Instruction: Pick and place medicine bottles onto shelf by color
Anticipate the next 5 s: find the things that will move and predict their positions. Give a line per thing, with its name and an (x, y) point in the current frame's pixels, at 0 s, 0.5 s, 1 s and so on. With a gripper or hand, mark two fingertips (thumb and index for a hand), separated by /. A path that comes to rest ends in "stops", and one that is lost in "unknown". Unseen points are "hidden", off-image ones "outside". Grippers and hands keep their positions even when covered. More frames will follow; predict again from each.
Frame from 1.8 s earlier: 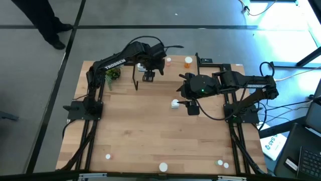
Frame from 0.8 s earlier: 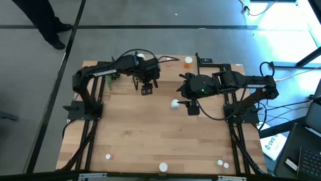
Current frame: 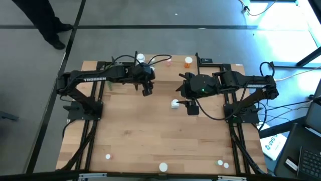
robot's left gripper: (153, 78)/(154, 83) (152, 77)/(153, 82) (152, 75)/(153, 79) (152, 73)/(153, 78) (152, 71)/(153, 76) (153, 75)/(154, 80) (143, 89)/(144, 94) (134, 109)/(136, 114) (131, 117)/(132, 123) (131, 117)/(133, 122) (132, 115)/(134, 120)
robot's right gripper: (177, 103)/(176, 92) (177, 102)/(176, 92) (177, 102)/(176, 91) (177, 102)/(176, 91) (177, 102)/(176, 91) (177, 102)/(176, 91) (177, 102)/(176, 91) (176, 102)/(176, 91) (176, 102)/(176, 91) (188, 119)/(185, 108) (211, 140)/(210, 129)

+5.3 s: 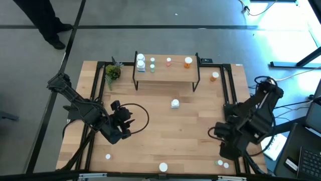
robot's right gripper: (220, 146)/(222, 135) (231, 159)/(231, 149) (231, 170)/(230, 158) (229, 172)/(228, 161) (226, 171)/(227, 160) (226, 168)/(226, 158) (226, 170)/(226, 159) (227, 170)/(227, 160) (225, 177)/(225, 167) (223, 177)/(223, 166) (225, 174)/(225, 164)

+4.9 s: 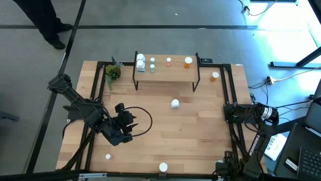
robot's right gripper: (224, 175)/(224, 165) (223, 173)/(224, 163) (223, 170)/(224, 166) (224, 173)/(224, 169) (226, 176)/(226, 171) (219, 158)/(219, 153) (194, 143)/(193, 139) (175, 133)/(173, 129) (177, 128)/(176, 125) (180, 125)/(180, 122) (180, 123)/(180, 120)

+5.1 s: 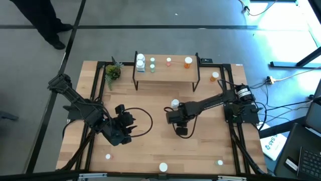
robot's left gripper: (136, 120)/(137, 126) (135, 120)/(137, 126) (136, 120)/(137, 126) (136, 120)/(137, 126) (136, 120)/(137, 126) (138, 118)/(140, 123) (157, 120)/(158, 126) (174, 121)/(174, 126) (177, 119)/(178, 125) stops
robot's right gripper: (180, 123)/(181, 119) (181, 123)/(181, 119) (181, 125)/(181, 118) (182, 124)/(182, 117) (183, 122)/(184, 114) (186, 121)/(187, 114) (193, 126)/(192, 118) (196, 126)/(195, 118) stops

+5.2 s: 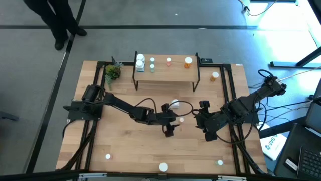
hand on the left: outside outside outside outside outside (54, 1)/(52, 4) (50, 11)/(49, 15) (35, 40)/(35, 44) (42, 35)/(41, 39) (49, 30)/(47, 33) (52, 26)/(50, 29)
hand on the right: outside outside outside outside outside outside (64, 4)/(67, 7) (59, 8)/(62, 11) (72, 7)/(76, 9) (85, 5)/(89, 8) (92, 6)/(96, 8)

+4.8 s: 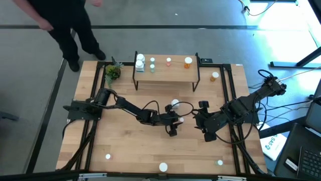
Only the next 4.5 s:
pink bottle with white cap: (181, 120) (181, 120) (181, 121) (181, 121) (181, 121) (177, 120) (173, 103) (168, 85) (167, 76) (167, 71)
hand on the left: (53, 27)/(50, 30) (51, 25)/(49, 28) (50, 22)/(49, 26) (47, 21)/(46, 24) (35, 23)/(33, 26) (24, 19)/(24, 22) (34, 15)/(34, 18) (44, 11)/(44, 14) (44, 8)/(44, 11) (38, 6)/(37, 9)
hand on the right: (93, 5)/(97, 7) (91, 7)/(94, 9) (89, 10)/(92, 12) (84, 13)/(87, 15) (70, 17)/(73, 20) (59, 23)/(63, 25) (72, 22)/(76, 24) (85, 21)/(89, 23) (85, 17)/(89, 19) (76, 11)/(79, 13)
robot's left gripper: (181, 117)/(182, 123) (182, 119)/(182, 122) (182, 119)/(182, 123) (181, 120)/(182, 123) (182, 119)/(182, 123) (179, 119)/(179, 123) (176, 114)/(177, 118) (169, 88)/(171, 91) (166, 69)/(168, 73) (167, 68)/(168, 71)
robot's right gripper: (195, 127)/(193, 119) (195, 127)/(193, 119) (195, 127)/(193, 119) (195, 127)/(193, 119) (195, 127)/(193, 119) (195, 127)/(193, 119) (194, 127)/(193, 119) (186, 113)/(187, 104) (184, 99)/(187, 91) (183, 93)/(187, 85)

